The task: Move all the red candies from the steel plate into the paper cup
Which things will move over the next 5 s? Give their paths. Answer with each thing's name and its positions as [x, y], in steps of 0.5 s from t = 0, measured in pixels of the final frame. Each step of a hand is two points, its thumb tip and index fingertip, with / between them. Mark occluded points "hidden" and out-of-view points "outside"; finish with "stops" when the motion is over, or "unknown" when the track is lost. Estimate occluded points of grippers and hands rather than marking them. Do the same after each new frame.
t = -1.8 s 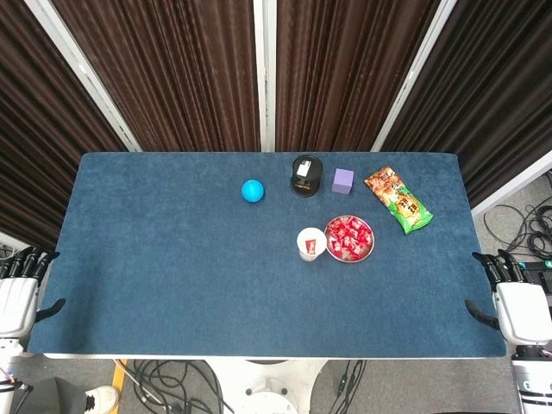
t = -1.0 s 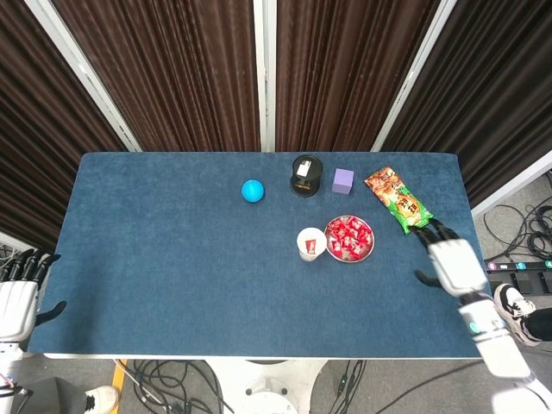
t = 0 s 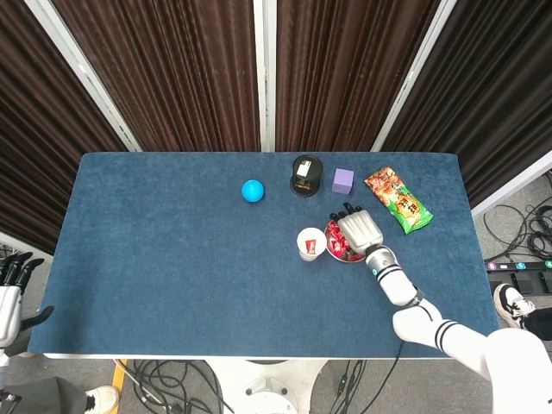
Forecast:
steel plate: [349, 239] [349, 239] [354, 245] stops
red wrapped candy: [336, 229] [334, 232] [338, 233] [333, 230] [319, 235] [310, 243] stops
red wrapped candy: [336, 247] [337, 248] [340, 254] stops
red wrapped candy: [354, 253] [354, 254] [356, 257] [357, 258] hidden hidden [357, 258] [357, 258] hidden hidden [367, 260]
left robot hand: [53, 307]/[44, 260] [51, 308]/[41, 262] [51, 309]/[42, 263] [50, 309]/[41, 263] [49, 310]/[39, 264] [49, 310]/[38, 265] [52, 309]/[42, 264] [52, 311]/[42, 267] stops
right robot hand: [347, 250]/[330, 216] [342, 244]/[328, 218] [342, 239]/[331, 218] [335, 236]/[325, 217] [323, 241]/[311, 223] [317, 243]/[302, 223] [348, 253]/[332, 223] [364, 261]/[348, 228] [355, 257]/[340, 234] [352, 253]/[342, 237] [348, 243]/[340, 228]

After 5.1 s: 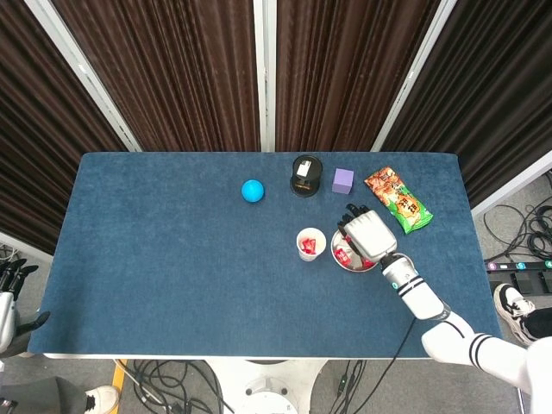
red wrapped candy: [348, 239] [314, 244] stops
red wrapped candy: hidden [359, 231] [357, 231] [358, 231] [357, 233] [356, 240] [356, 242] [355, 243] [354, 243] [350, 238] [326, 232]
right robot hand: [348, 241]/[339, 226] [318, 243]/[308, 229] [349, 245]/[334, 218] [371, 252]/[358, 223] [369, 251]/[356, 224] [361, 246]/[352, 228] [360, 245]/[350, 228] [357, 244]/[349, 230] [356, 244]/[348, 230] [353, 241]/[345, 225] [331, 236]/[319, 218]

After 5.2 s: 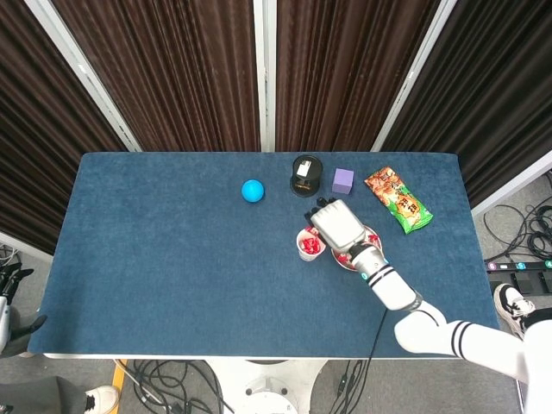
red wrapped candy: [312, 231] [306, 239] [309, 245] stops
red wrapped candy: [341, 254] hidden hidden [341, 254] [341, 254] [339, 253] [338, 253] hidden [337, 245] [317, 241] [307, 241]
right robot hand: [317, 235]/[305, 216] [314, 242]/[301, 225] [336, 251]/[318, 223] [359, 260]/[342, 231] [351, 261]/[337, 239] [343, 259]/[332, 242] [340, 256]/[331, 243] [345, 253]/[335, 239] [341, 248]/[328, 230] [323, 244]/[310, 226] [324, 245]/[309, 224]

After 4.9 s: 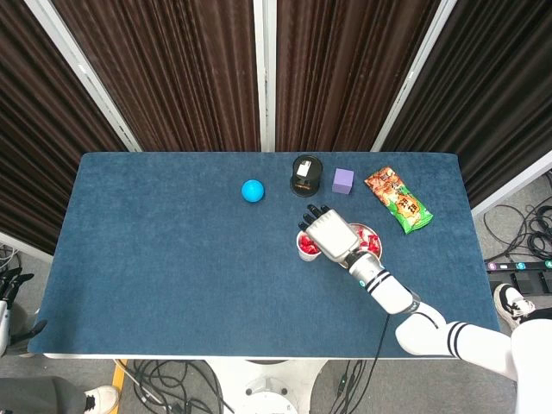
red wrapped candy: [360, 237] [359, 237] [358, 237] hidden hidden [310, 241] stops
red wrapped candy: hidden [361, 257] [361, 257] [361, 257] [361, 257] hidden hidden [361, 257] [359, 257] [357, 257] [347, 247]
right robot hand: [314, 245]/[299, 226] [366, 248]/[350, 214] [363, 248]/[352, 224] [357, 243]/[347, 224] [348, 238]/[338, 221] [320, 243]/[307, 226] [320, 245]/[304, 223] [358, 255]/[341, 226] [363, 261]/[350, 239] [359, 260]/[348, 241] [349, 250]/[339, 233]

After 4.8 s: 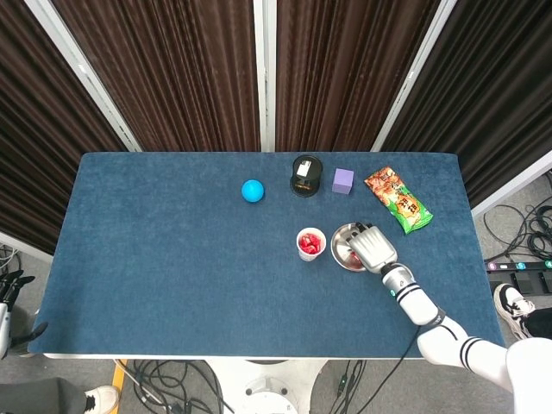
red wrapped candy: [354, 254] [336, 235] [315, 240] [308, 242] stops
red wrapped candy: hidden hidden [373, 242] [373, 243] [373, 244] [371, 245] [367, 246] hidden [349, 233] [325, 238] [308, 240]
right robot hand: [356, 257]/[347, 240] [339, 241]/[329, 222] [322, 245]/[308, 226] [342, 243]/[328, 218] [372, 247]/[360, 219] [375, 250]/[364, 224] [369, 249]/[359, 228] [366, 247]/[357, 229] [357, 240]/[349, 223] [328, 240]/[318, 224] [314, 244]/[301, 225]

